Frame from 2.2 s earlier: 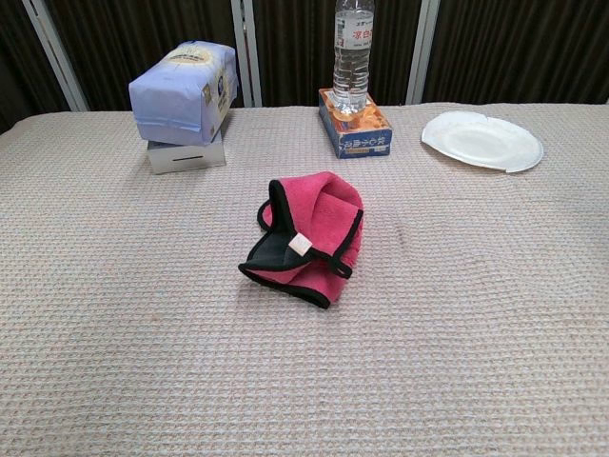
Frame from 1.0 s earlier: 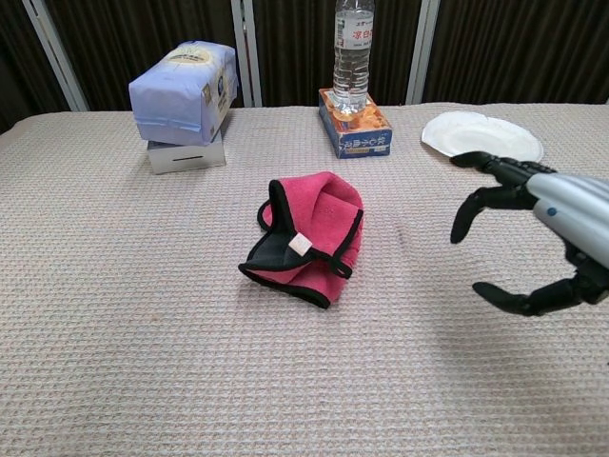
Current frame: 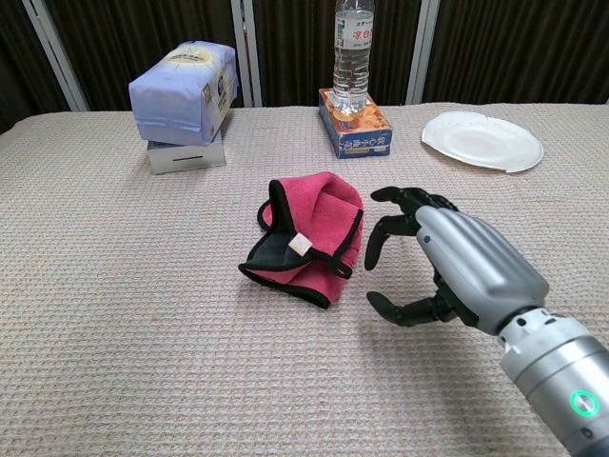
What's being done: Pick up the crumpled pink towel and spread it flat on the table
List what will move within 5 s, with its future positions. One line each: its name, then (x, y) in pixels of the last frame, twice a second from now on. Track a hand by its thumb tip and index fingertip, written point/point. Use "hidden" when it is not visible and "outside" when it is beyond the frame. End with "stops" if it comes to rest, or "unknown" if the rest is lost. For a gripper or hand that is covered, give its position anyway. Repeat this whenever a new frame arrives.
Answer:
pink towel with black trim: (307, 238) (307, 238) (307, 238) (307, 239) (307, 238) (308, 230) (310, 213) (309, 194) (302, 172) (312, 136) (310, 132)
right robot hand: (369, 295)/(368, 268) (344, 290)/(335, 266) (338, 284)/(336, 266) (340, 272)/(339, 266) (338, 258)/(338, 251) (333, 182)/(333, 174) (331, 89)/(332, 81) (331, 30)/(333, 22) outside outside outside
left robot hand: outside outside outside outside outside outside outside outside outside (38, 174)/(48, 60) (146, 112)/(153, 12)

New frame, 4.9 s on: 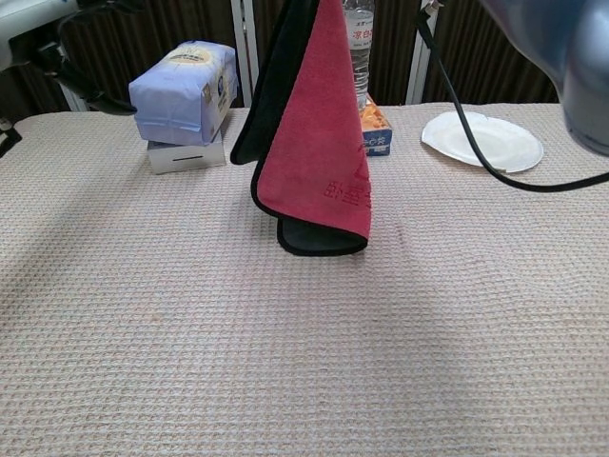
pink towel with black trim: (310, 133) (310, 129) (313, 128) (315, 127) (317, 127) (321, 127) (326, 130) (329, 131) (333, 126) (337, 117) (343, 87)
left robot hand: (135, 110)/(143, 9) (188, 120)/(192, 31) (221, 158)/(226, 96) (243, 170)/(249, 105) (258, 169)/(268, 106) (260, 154)/(269, 108) (259, 150)/(260, 123) (257, 145)/(258, 122) (258, 118)/(259, 95) (263, 76)/(262, 54) (271, 15)/(270, 9)

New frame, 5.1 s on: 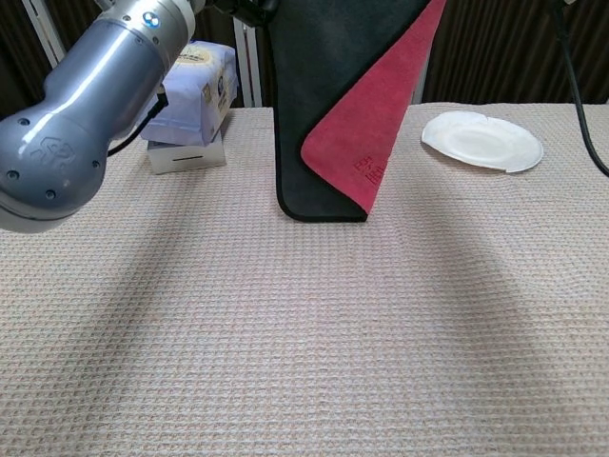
pink towel with black trim: (344, 81) (360, 66) (362, 62) (363, 80) (362, 108) (355, 147) (358, 187) (362, 208) (364, 220) (361, 234) (359, 247)
right robot hand: outside outside outside outside (529, 2)/(531, 0) (541, 58)/(543, 50) (539, 112)/(540, 104) (545, 147)/(543, 139) (556, 170)/(554, 163) (573, 201)/(570, 194) (583, 223)/(580, 215)
left robot hand: (273, 3)/(271, 0) outside outside outside (242, 32)/(242, 16) (221, 108)/(224, 91) (246, 159)/(248, 143) (258, 188)/(260, 172) (250, 206)/(252, 190) (230, 228)/(234, 211) (217, 252)/(222, 234)

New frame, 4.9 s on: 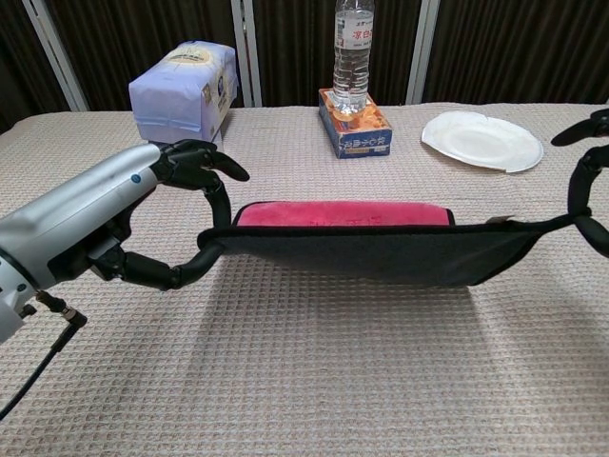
pink towel with black trim: (360, 246) (356, 254) (352, 266) (350, 277) (349, 293) (349, 319) (349, 319) (349, 319) (349, 320) (349, 323) (348, 328)
right robot hand: (580, 221)/(577, 213) (597, 230)/(593, 224) (597, 250)/(593, 243) (594, 272)/(590, 264) (594, 301)/(578, 272) (600, 341)/(552, 263) (607, 348)/(568, 232) (607, 333)/(580, 217) (607, 325)/(586, 210) (607, 326)/(587, 211) (607, 329)/(583, 214)
left robot hand: (217, 248)/(222, 230) (217, 268)/(223, 250) (208, 282)/(213, 264) (201, 296)/(207, 278) (198, 340)/(215, 299) (190, 429)/(237, 333) (176, 454)/(247, 334) (193, 397)/(261, 377) (200, 421)/(261, 406) (180, 439)/(244, 425) (152, 449)/(222, 435)

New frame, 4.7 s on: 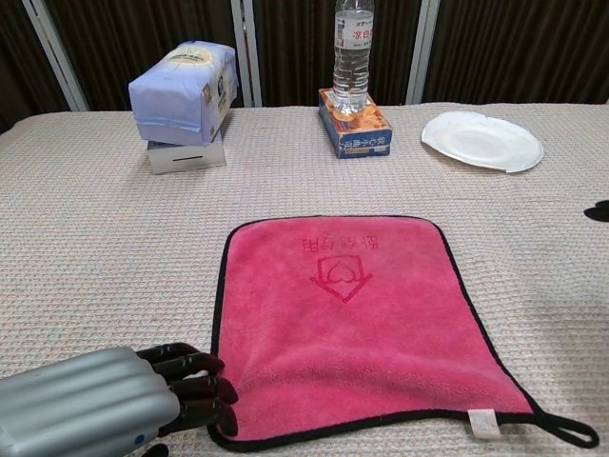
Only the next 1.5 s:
left robot hand: (165, 447)/(231, 433) (144, 451)/(215, 436) (128, 454)/(211, 412) (132, 455)/(246, 310)

